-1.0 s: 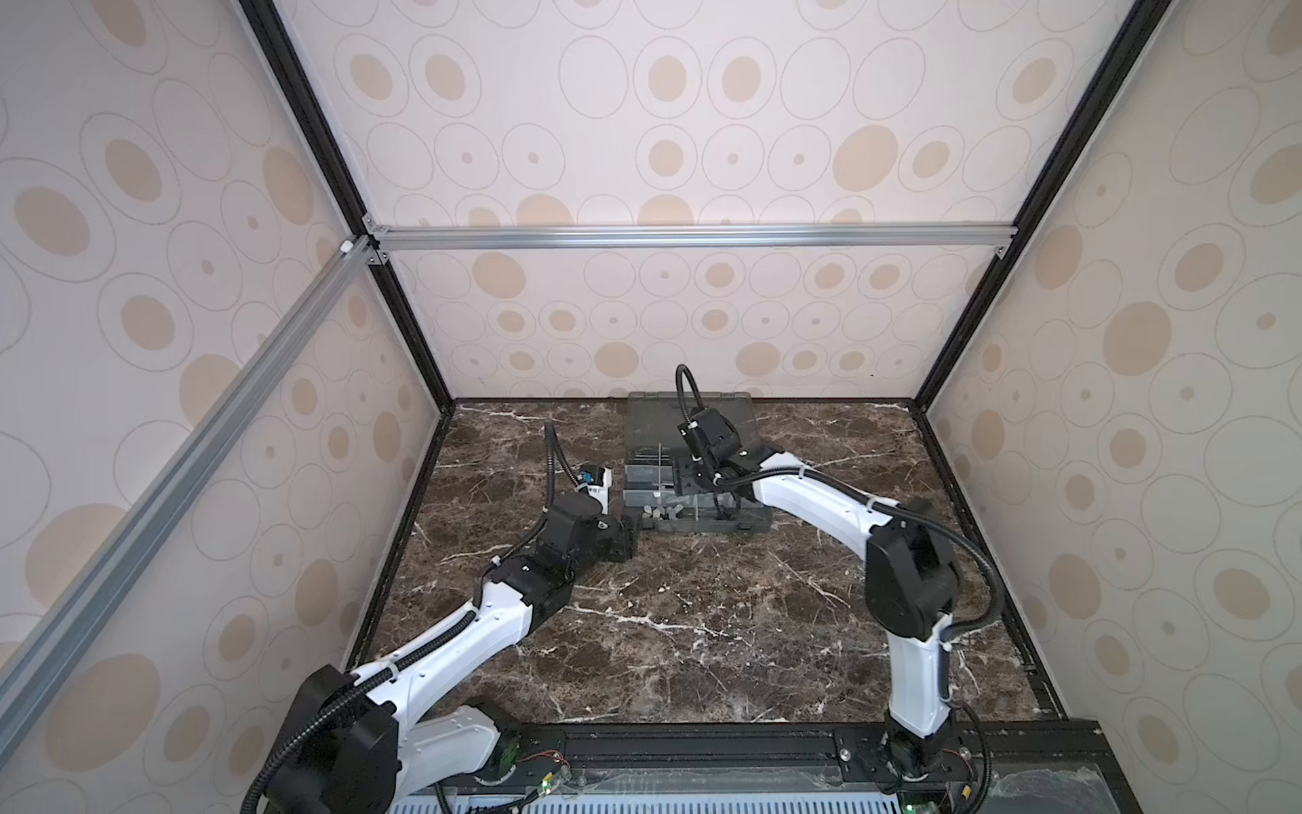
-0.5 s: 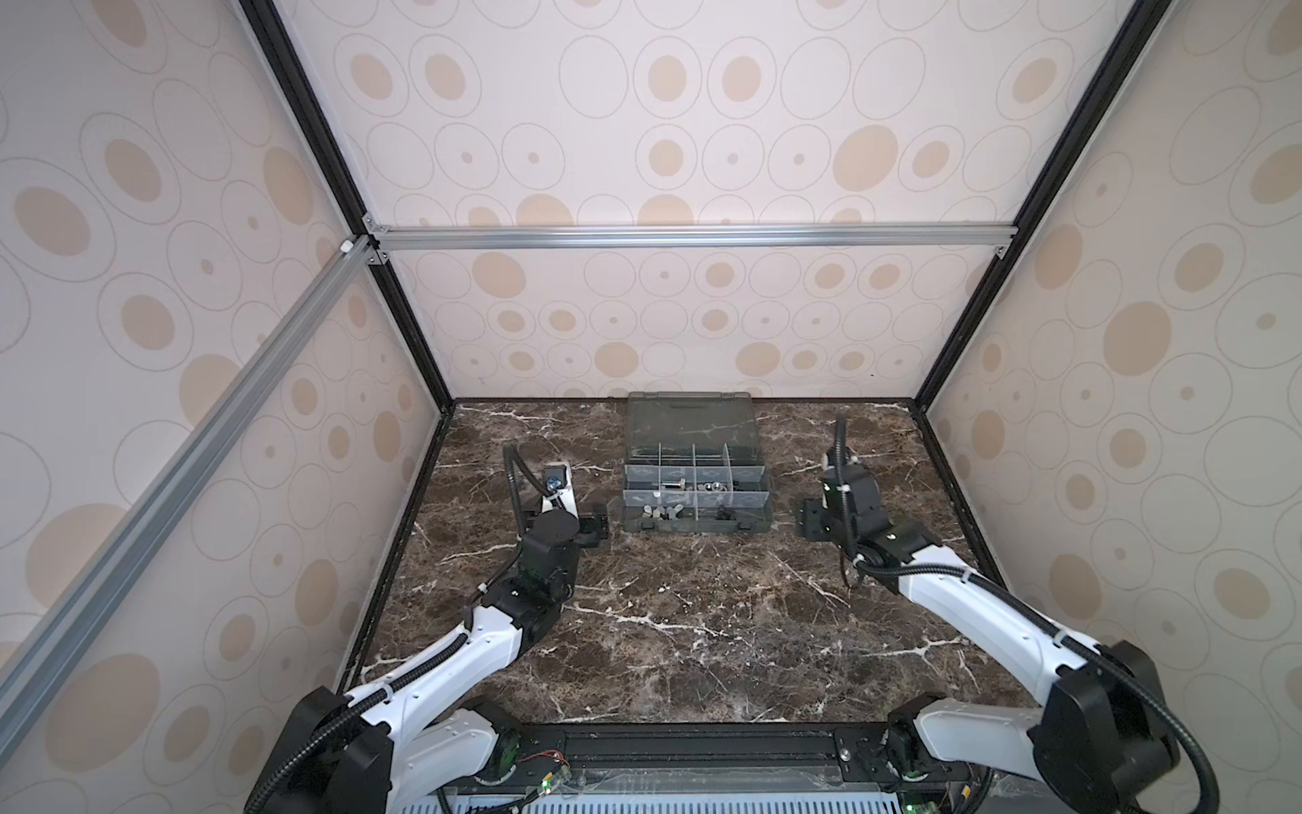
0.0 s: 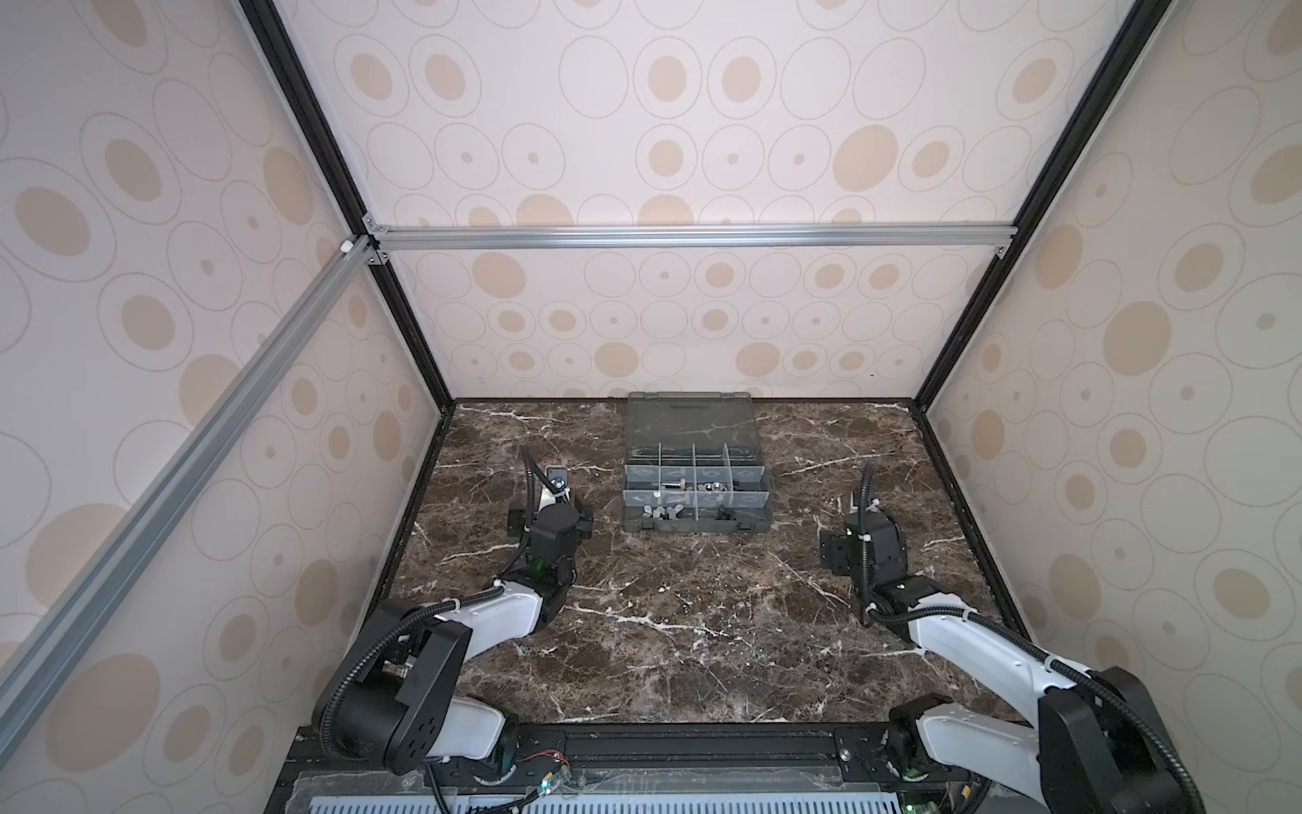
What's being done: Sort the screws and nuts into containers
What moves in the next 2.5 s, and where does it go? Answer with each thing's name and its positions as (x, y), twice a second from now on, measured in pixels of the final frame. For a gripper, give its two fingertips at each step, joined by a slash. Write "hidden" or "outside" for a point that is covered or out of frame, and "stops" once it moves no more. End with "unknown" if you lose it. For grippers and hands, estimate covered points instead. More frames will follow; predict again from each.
robot's left gripper: (525, 498)/(576, 496) (483, 528)/(535, 517) (477, 507)/(528, 497) (484, 521)/(534, 513) stops
robot's right gripper: (831, 534)/(881, 536) (839, 523)/(891, 529) (838, 505)/(887, 513) stops

